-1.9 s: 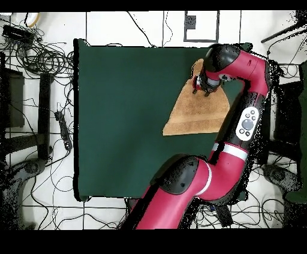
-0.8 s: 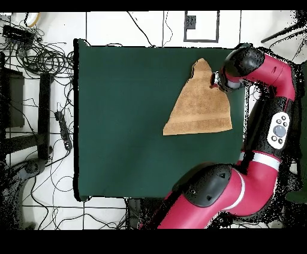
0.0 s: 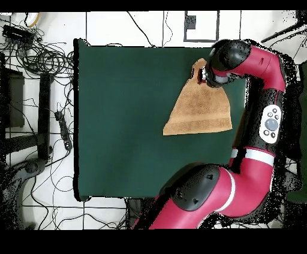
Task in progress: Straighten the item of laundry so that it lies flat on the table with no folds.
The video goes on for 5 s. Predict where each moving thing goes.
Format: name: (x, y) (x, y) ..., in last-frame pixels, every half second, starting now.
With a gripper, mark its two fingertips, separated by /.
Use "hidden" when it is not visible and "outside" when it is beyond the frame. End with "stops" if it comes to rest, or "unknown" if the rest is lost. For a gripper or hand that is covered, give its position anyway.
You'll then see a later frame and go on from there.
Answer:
gripper: (202, 84)/(212, 85) (194, 83)/(204, 83) (188, 78)/(198, 78) (190, 76)/(200, 77) (190, 79)/(200, 80) (191, 78)/(200, 79) (191, 75)/(200, 77) stops

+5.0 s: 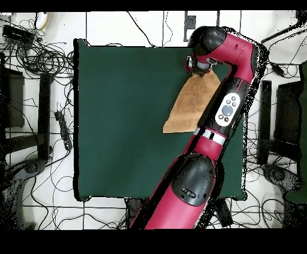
orange towel: (200, 102) (200, 102) (200, 102) (200, 101) (200, 101) (200, 101) (200, 101) (200, 101) (199, 101) (195, 101) (193, 101)
gripper: (191, 74)/(200, 75) (191, 73)/(200, 75) (191, 73)/(200, 75) (191, 73)/(200, 74) (197, 73)/(197, 73) (197, 73)/(197, 73) (197, 73)/(197, 73) (197, 74)/(197, 74) (195, 74)/(195, 74) (189, 75)/(189, 75) (185, 75)/(185, 76)

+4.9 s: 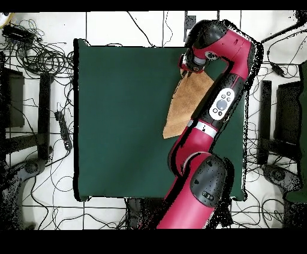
orange towel: (193, 101) (192, 101) (190, 101) (191, 106) (192, 111) (193, 113) (195, 114) (196, 116) stops
gripper: (186, 75)/(186, 75) (184, 76)/(184, 76) (178, 76)/(178, 76) (176, 84)/(177, 84) (177, 90)/(177, 90) (178, 90)/(178, 90) (180, 92)/(180, 92) (182, 94)/(182, 94) (183, 95)/(183, 95) (186, 97)/(186, 97) (187, 96)/(187, 96)

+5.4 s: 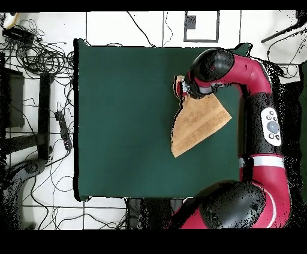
orange towel: (197, 118) (196, 120) (189, 122) (180, 122) stops
gripper: (184, 96)/(184, 96) (181, 103)/(181, 103) (172, 109)/(172, 109) (160, 109)/(160, 109) (161, 111)/(161, 111) (163, 114)/(163, 114) (161, 116)/(161, 116) (161, 117)/(161, 117) (161, 116)/(161, 116) (158, 115)/(164, 115) (157, 115)/(165, 115)

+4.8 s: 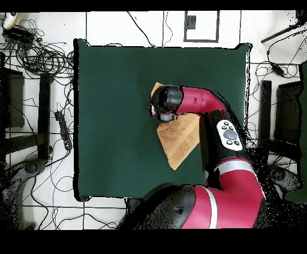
gripper: (157, 115)/(166, 115) (156, 115)/(165, 115) (160, 117)/(169, 118) (169, 114)/(178, 116) (178, 98)/(188, 100) (181, 90)/(189, 92) (180, 89)/(188, 91) (180, 89)/(188, 91) (185, 91)/(194, 93) (194, 98)/(204, 100) (185, 98)/(195, 99)

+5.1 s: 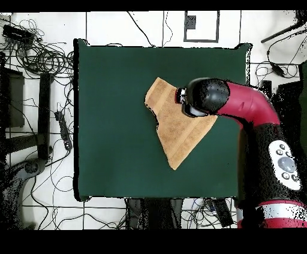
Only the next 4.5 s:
gripper: (181, 99)/(191, 100) (173, 108)/(183, 109) (183, 114)/(193, 116) (182, 112)/(191, 114) (179, 112)/(188, 113) stops

